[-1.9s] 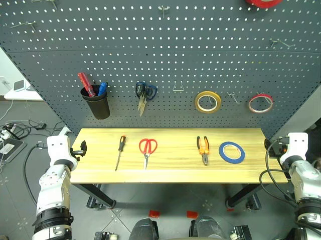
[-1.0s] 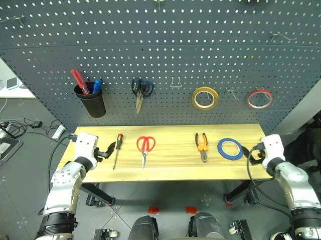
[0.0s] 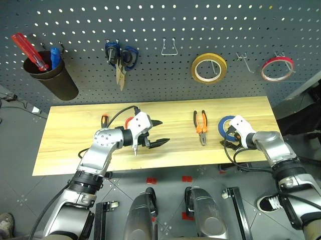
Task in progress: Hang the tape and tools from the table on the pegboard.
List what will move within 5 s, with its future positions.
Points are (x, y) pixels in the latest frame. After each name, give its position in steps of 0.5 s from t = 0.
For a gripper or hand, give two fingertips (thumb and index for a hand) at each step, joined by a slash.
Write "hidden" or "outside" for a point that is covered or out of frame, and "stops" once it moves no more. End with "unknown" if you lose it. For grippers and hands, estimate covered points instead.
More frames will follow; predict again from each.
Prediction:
blue tape roll: (230, 128) (231, 128) (249, 104) (244, 69) (237, 69) (231, 69) (227, 66) (230, 68) (230, 67) (235, 69) (234, 69)
orange and black pliers: (201, 127) (201, 127) (197, 126) (196, 125) (195, 125) (195, 125) (193, 125) (194, 125) (182, 84) (146, 13) (152, 15)
red-handled scissors: (135, 133) (136, 133) (132, 134) (131, 134) (131, 134) (130, 134) (129, 134) (130, 134) (129, 134) (133, 132) (132, 132)
black and orange screwdriver: (104, 133) (105, 133) (100, 136) (98, 136) (98, 137) (98, 137) (96, 138) (97, 138) (96, 137) (101, 135) (100, 136)
left gripper: (163, 122)/(170, 139) (173, 125)/(179, 144) (180, 94)/(192, 112) (184, 81)/(197, 100) (164, 91)/(176, 109) (145, 101)/(155, 118) (142, 103)/(151, 120) (144, 105)/(153, 121) (123, 100)/(139, 112) (127, 86)/(144, 101) (137, 72)/(157, 83)
right gripper: (230, 131)/(220, 143) (228, 135)/(227, 140) (239, 116)/(233, 121) (234, 80)/(227, 86) (220, 102)/(210, 107) (205, 123)/(193, 127) (199, 129)/(186, 129) (197, 130)/(191, 130) (184, 95)/(178, 96) (146, 23)/(139, 25) (151, 26)/(144, 28)
human hand: outside (315, 143)/(311, 147) (315, 140)/(309, 149) (316, 140)/(310, 149) (316, 140)/(310, 150) (315, 140)/(309, 151) (314, 139)/(307, 150) (318, 146)/(313, 156) (316, 143)/(312, 153) (316, 145)/(313, 154) (315, 143)/(313, 151)

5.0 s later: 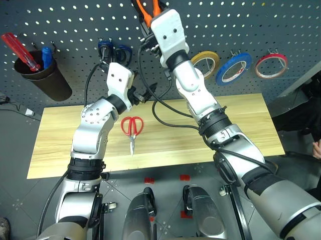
blue tape roll: (234, 69) (243, 70) (247, 71) (244, 71) (243, 71) (242, 72) (243, 72) (244, 72) stops
orange and black pliers: (152, 15) (160, 28) (175, 32) (173, 38) stops
red-handled scissors: (132, 132) (136, 130) (138, 130) (137, 130) (137, 130) (139, 130) (139, 128) (132, 112) (125, 94) (121, 76) (120, 76)
black and orange screwdriver: (100, 136) (104, 132) (106, 131) (104, 132) (105, 132) (106, 131) (107, 131) (106, 132) stops
left gripper: (137, 72)/(157, 83) (137, 70)/(157, 81) (137, 73)/(156, 84) (126, 106)/(147, 110) (128, 135)/(145, 137) (130, 142)/(146, 143) (134, 140)/(140, 140) (125, 125)/(130, 125) (114, 109)/(120, 110) (110, 92)/(115, 93) (111, 94)/(124, 98)
right gripper: (151, 26)/(144, 28) (163, 41)/(156, 43) (173, 47)/(166, 49) (196, 76)/(174, 81) (178, 125)/(164, 139) (176, 140)/(164, 157) (184, 137)/(173, 153) (185, 126)/(173, 146) (186, 115)/(173, 138) (187, 95)/(172, 121) (185, 84)/(169, 110)
human hand: (315, 143)/(313, 151) (318, 149)/(318, 160) (320, 152)/(318, 161) (320, 151)/(318, 161) (319, 151)/(317, 161) (319, 152)/(318, 163) (319, 153)/(318, 164) (319, 154)/(318, 164) (320, 155)/(318, 163) (320, 157)/(317, 161) (320, 166)/(314, 169)

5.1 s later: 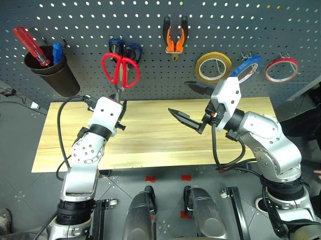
blue tape roll: (245, 71) (241, 70) (246, 65) (249, 64) (247, 64) (247, 66) (244, 70) (238, 74) (241, 75) (239, 75) (235, 78)
orange and black pliers: (175, 38) (172, 37) (172, 31) (172, 28) (171, 28) (174, 30) (176, 35) (175, 42) (178, 44) (175, 45) (172, 49)
red-handled scissors: (120, 76) (120, 68) (117, 61) (115, 57) (113, 59) (118, 61) (123, 62) (125, 65) (127, 66) (126, 68) (125, 70)
black and orange screwdriver: (104, 132) (103, 132) (101, 129) (100, 127) (98, 121) (85, 81) (58, 37) (30, 5) (40, 16) (51, 33) (67, 55)
left gripper: (111, 95)/(126, 100) (91, 130)/(110, 130) (92, 125)/(108, 125) (97, 122)/(104, 122) (96, 116)/(102, 117) (84, 77)/(91, 80) (56, 33)/(63, 36) (24, 0)/(32, 0) (32, 2)/(41, 2) (44, 14)/(57, 16) (57, 37)/(85, 38)
right gripper: (184, 83)/(168, 109) (171, 101)/(155, 121) (164, 100)/(147, 119) (157, 99)/(142, 118) (149, 100)/(137, 125) (151, 92)/(139, 120) (150, 82)/(138, 111) (147, 67)/(133, 97) (141, 63)/(125, 92) (144, 66)/(126, 91) (157, 72)/(141, 95)
human hand: (319, 167)/(314, 172) outside outside (318, 143)/(320, 153) (319, 142)/(319, 150) outside outside (318, 149)/(315, 155) (319, 151)/(315, 156) (317, 150)/(313, 154) (316, 150)/(312, 156)

